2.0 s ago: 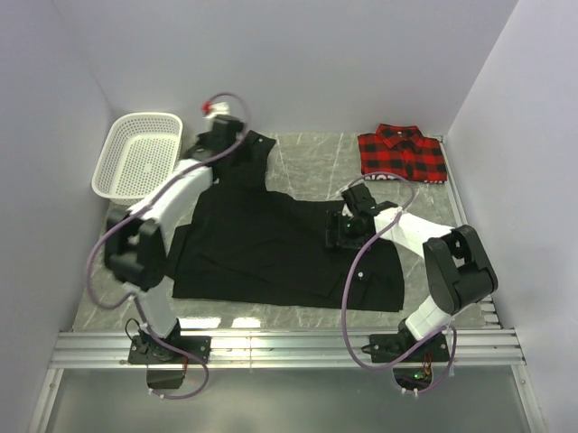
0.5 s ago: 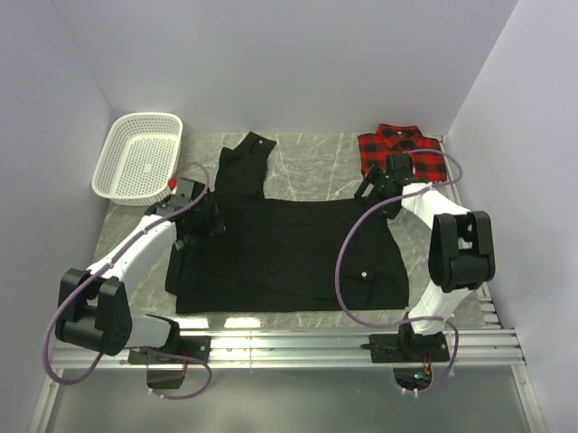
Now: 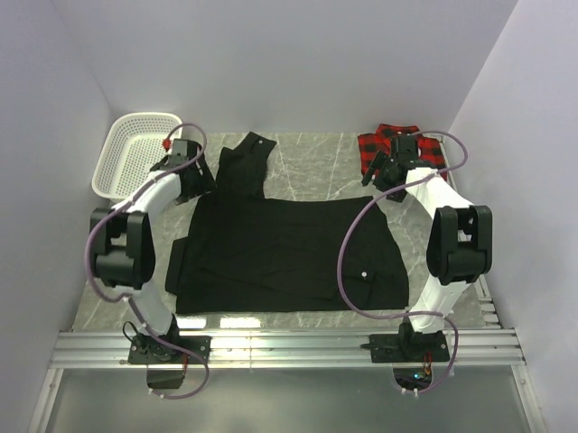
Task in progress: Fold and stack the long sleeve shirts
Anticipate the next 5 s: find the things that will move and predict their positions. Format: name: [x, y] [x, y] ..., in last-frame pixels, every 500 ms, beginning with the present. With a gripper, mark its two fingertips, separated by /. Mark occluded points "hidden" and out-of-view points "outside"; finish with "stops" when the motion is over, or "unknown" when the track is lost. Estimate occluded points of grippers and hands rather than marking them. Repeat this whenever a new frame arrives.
robot's left gripper: [188, 200]/[210, 190] [203, 196]/[220, 188] [211, 182]/[221, 178] [222, 168]/[222, 168] [231, 146]/[232, 146] [202, 143]/[224, 138] [196, 219]/[212, 212] [186, 258]/[201, 249] [175, 237]/[198, 223] [190, 197]/[210, 188] [195, 198]/[211, 192]
robot's right gripper: [365, 185]/[387, 197] [366, 193]/[386, 204] [363, 192]/[383, 203] [362, 192]/[382, 203] [362, 192]/[382, 203] [356, 191]/[376, 201] [344, 199]/[362, 208] [344, 208]/[362, 217] [352, 197]/[371, 206] [361, 187]/[380, 195] [365, 189]/[385, 198]

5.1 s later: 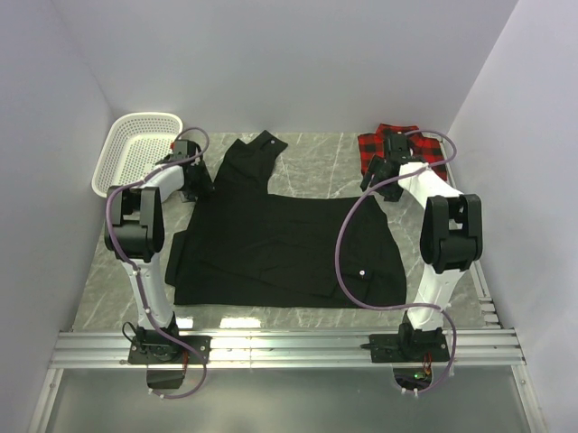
robot's left gripper: [196, 200]/[211, 195] [196, 200]/[210, 195] [196, 201]/[210, 196] [195, 203]/[209, 198] [195, 203]/[208, 199] [198, 203]/[205, 201] [203, 200]/[203, 200] [195, 188]/[195, 188] [190, 202]/[190, 202] [190, 229]/[190, 229] [187, 237]/[187, 237]
robot's right gripper: [365, 191]/[385, 199] [368, 196]/[388, 203] [366, 196]/[384, 201] [366, 199]/[379, 201] [368, 199]/[371, 199] [369, 199]/[369, 199] [369, 200]/[369, 200] [374, 190]/[374, 190] [375, 206]/[375, 206] [374, 220]/[374, 220] [370, 237]/[377, 241]

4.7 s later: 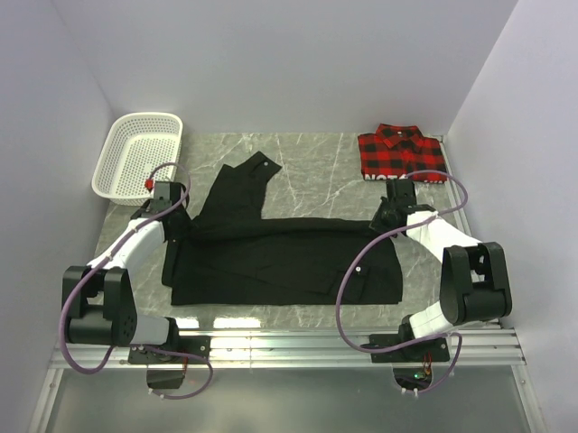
black long sleeve shirt: [277, 252] [277, 252] [276, 253] [276, 253] [276, 253] [277, 253] [277, 254] [278, 257] [281, 261] stops
robot's left gripper: [188, 232]/[188, 232] [177, 232]/[189, 225] [179, 218]/[197, 207] [179, 232]/[200, 219] [191, 194]/[215, 184] [210, 183]/[229, 176] [230, 182]/[230, 182] [233, 183]/[233, 183] [226, 265]/[226, 265] [190, 266]/[215, 251] [177, 244]/[195, 230]
robot's right gripper: [373, 230]/[373, 230] [366, 222]/[381, 230] [331, 213]/[346, 218] [326, 241]/[341, 244] [322, 244]/[342, 245] [320, 233]/[343, 234] [325, 237]/[348, 238] [326, 234]/[349, 235] [326, 232]/[349, 233] [331, 228]/[353, 231] [366, 216]/[383, 227]

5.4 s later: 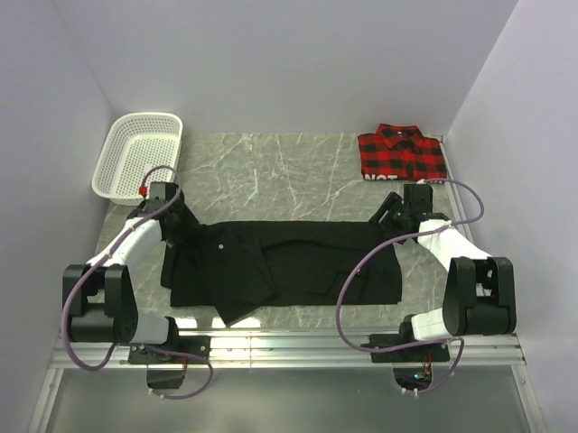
robot's left gripper: [183, 239]/[197, 229] [180, 237]/[194, 228] [188, 224]/[188, 224] [188, 221]/[189, 220] [182, 223]/[191, 218] [185, 230]/[191, 226] [187, 229]/[187, 229] [185, 218]/[185, 218] [177, 220]/[186, 214] [183, 243]/[192, 236] [177, 250]/[188, 242]
robot's right gripper: [370, 221]/[385, 233] [369, 225]/[384, 237] [369, 229]/[384, 242] [370, 230]/[385, 242] [369, 230]/[380, 239] [371, 233]/[376, 238] [375, 237]/[375, 237] [378, 236]/[378, 236] [379, 225]/[388, 232] [346, 215]/[356, 222] [349, 222]/[360, 229]

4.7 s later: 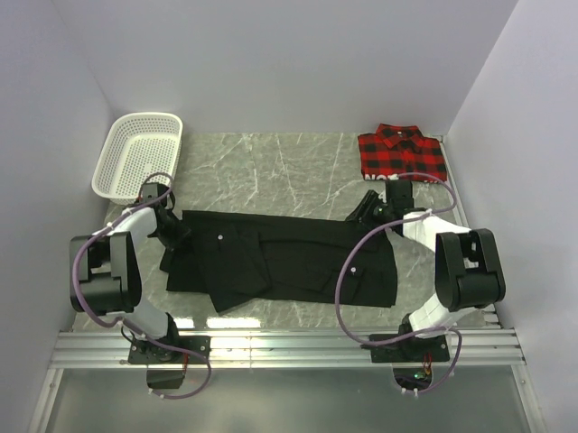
black long sleeve shirt: [278, 258] [278, 258] [278, 258] [278, 258] [278, 258] [278, 258] [277, 256] [274, 250] [269, 239] [269, 242] [276, 253]
robot's left gripper: [186, 247]/[190, 243] [167, 246]/[189, 230] [195, 235]/[218, 226] [204, 241]/[222, 235] [213, 237]/[217, 235] [209, 236]/[220, 233] [219, 230]/[219, 230] [227, 167]/[227, 167] [209, 109]/[209, 109] [217, 134]/[217, 134] [229, 197]/[229, 197]
robot's right gripper: [347, 219]/[357, 226] [334, 218]/[350, 223] [323, 223]/[339, 224] [323, 226]/[339, 227] [323, 226]/[339, 227] [324, 227]/[340, 228] [324, 226]/[340, 227] [331, 215]/[348, 215] [339, 212]/[356, 213] [340, 218]/[356, 218] [340, 222]/[357, 222]

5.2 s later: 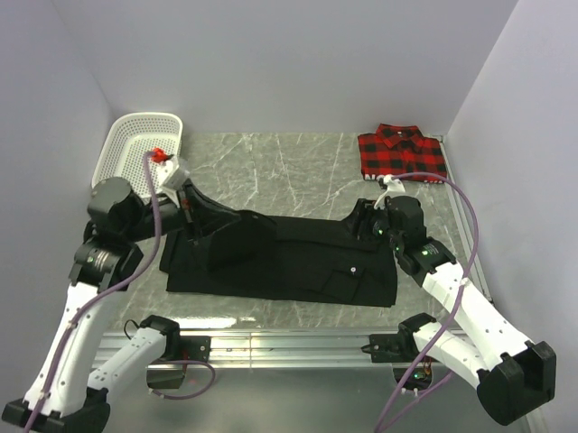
black long sleeve shirt: [279, 257] [279, 256] [274, 248] [267, 238] [268, 239] [270, 242] [275, 251] [279, 258] [279, 261] stops
robot's left gripper: [240, 214]/[240, 214] [252, 215]/[252, 215] [229, 157]/[229, 157] [196, 111]/[196, 111] [213, 125]/[213, 125] [233, 124]/[233, 124] [260, 184]/[260, 184] [301, 254]/[301, 254] [304, 305]/[305, 305] [301, 320]/[301, 320] [300, 310]/[300, 310]
robot's right gripper: [340, 223]/[356, 223] [327, 232]/[342, 226] [314, 227]/[328, 218] [320, 229]/[335, 220] [320, 230]/[335, 222] [321, 231]/[336, 223] [324, 230]/[339, 222] [333, 225]/[350, 220] [333, 227]/[350, 222] [331, 229]/[347, 223] [324, 235]/[339, 229]

